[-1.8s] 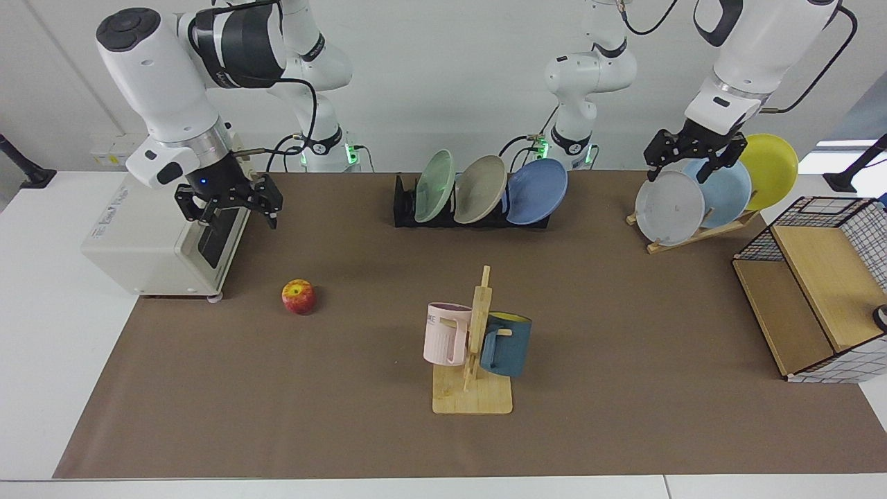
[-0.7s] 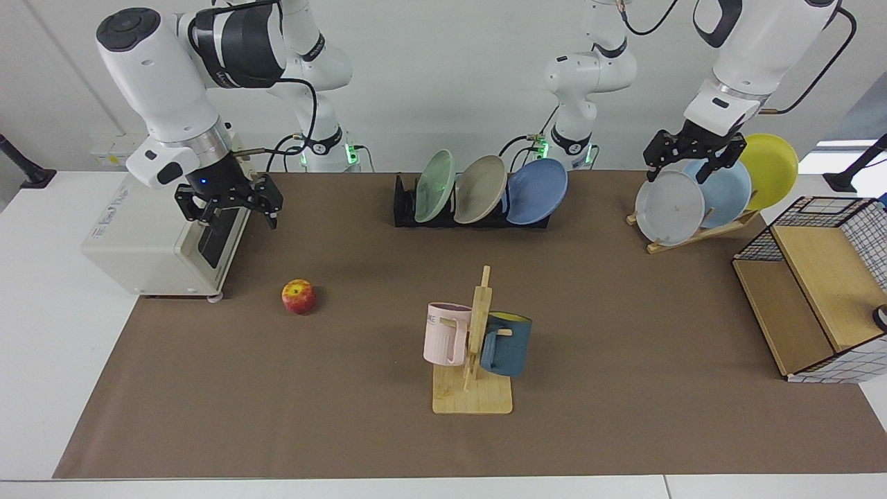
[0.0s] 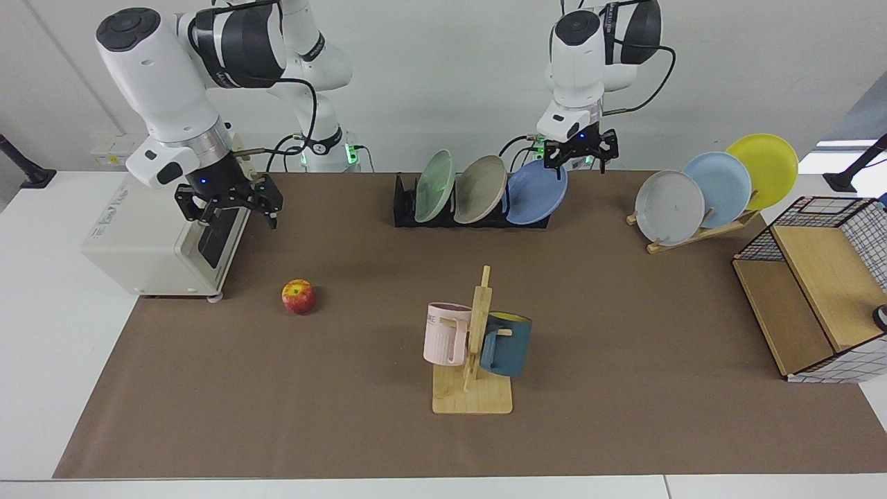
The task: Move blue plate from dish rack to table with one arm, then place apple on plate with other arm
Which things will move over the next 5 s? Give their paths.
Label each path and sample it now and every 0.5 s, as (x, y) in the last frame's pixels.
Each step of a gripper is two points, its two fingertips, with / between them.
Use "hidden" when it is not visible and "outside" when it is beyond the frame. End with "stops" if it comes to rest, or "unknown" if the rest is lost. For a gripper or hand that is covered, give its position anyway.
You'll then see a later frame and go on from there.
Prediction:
blue plate: (536, 191) (536, 191) (536, 191) (536, 192) (550, 193) (557, 205) (522, 230) (481, 252) (467, 262) stops
red apple: (298, 295) (298, 295) (298, 295) (298, 295) (298, 295) (298, 295) (298, 295) (298, 295) (298, 295) (301, 294) (298, 274)
robot's left gripper: (561, 177)/(601, 171) (557, 183)/(594, 176) (554, 187)/(584, 182) (564, 189)/(572, 188) (580, 183)/(582, 182) (627, 175)/(630, 174) (568, 221)/(571, 221) (502, 251)/(504, 251) (501, 256)/(508, 256) (506, 252)/(540, 251) (588, 217)/(629, 216)
robot's right gripper: (223, 232)/(273, 226) (223, 232)/(273, 226) (223, 232)/(273, 226) (223, 232)/(273, 226) (223, 232)/(273, 226) (223, 232)/(273, 226) (242, 250)/(289, 244) (273, 284)/(314, 280) (282, 303)/(321, 299) (290, 299)/(318, 296) (292, 274)/(322, 269)

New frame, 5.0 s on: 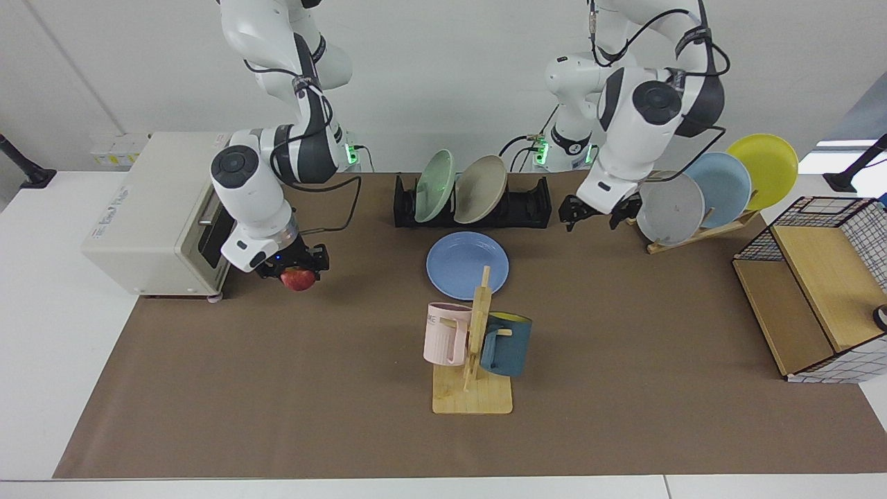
red apple: (298, 273) (362, 251) (456, 240) (459, 255) (465, 253) stops
robot's left gripper: (592, 215)/(633, 214) (629, 196)/(673, 197) (629, 195)/(672, 197) (630, 195)/(674, 196) (630, 195)/(674, 196) (630, 194)/(674, 195) (630, 194)/(674, 195) (630, 194)/(674, 195) (631, 194)/(674, 195) (638, 193)/(682, 193) (642, 190)/(687, 190)
robot's right gripper: (293, 273)/(323, 268) (386, 247)/(415, 245) (440, 246)/(468, 246) (446, 260)/(472, 261) (450, 256)/(484, 257) (443, 243)/(482, 241) (365, 247)/(410, 239) (248, 258)/(297, 248) (221, 240)/(270, 231) (223, 232)/(272, 223) (225, 229)/(274, 219)

